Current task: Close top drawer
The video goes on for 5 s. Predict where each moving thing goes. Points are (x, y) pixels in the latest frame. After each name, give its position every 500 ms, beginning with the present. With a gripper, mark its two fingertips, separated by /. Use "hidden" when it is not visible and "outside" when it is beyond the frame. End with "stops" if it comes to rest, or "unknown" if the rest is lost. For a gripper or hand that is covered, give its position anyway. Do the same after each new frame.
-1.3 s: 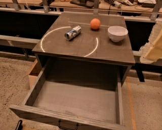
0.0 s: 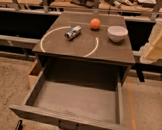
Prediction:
robot gripper: (156, 0)/(143, 61) (147, 11)/(140, 74) (138, 22)/(136, 87) (128, 40)/(131, 104) (118, 69)/(120, 124) (116, 70)/(118, 124) (113, 75)/(113, 127) (111, 81)/(109, 129) (107, 87)/(106, 129) (104, 90)/(102, 129) (104, 89)/(102, 129)

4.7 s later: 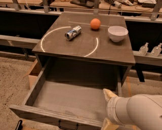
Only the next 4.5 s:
gray wooden drawer: (75, 94) (75, 94) (75, 94) (76, 93) (77, 90) (77, 89) (78, 87) stops
robot gripper: (104, 89)/(102, 129) (104, 89)/(102, 129) (104, 88)/(102, 129) (104, 87)/(102, 129) (104, 85)/(101, 125) (105, 76)/(102, 118) (107, 73)/(102, 111) (105, 76)/(102, 112) (103, 83)/(101, 102) (110, 78)/(109, 86)

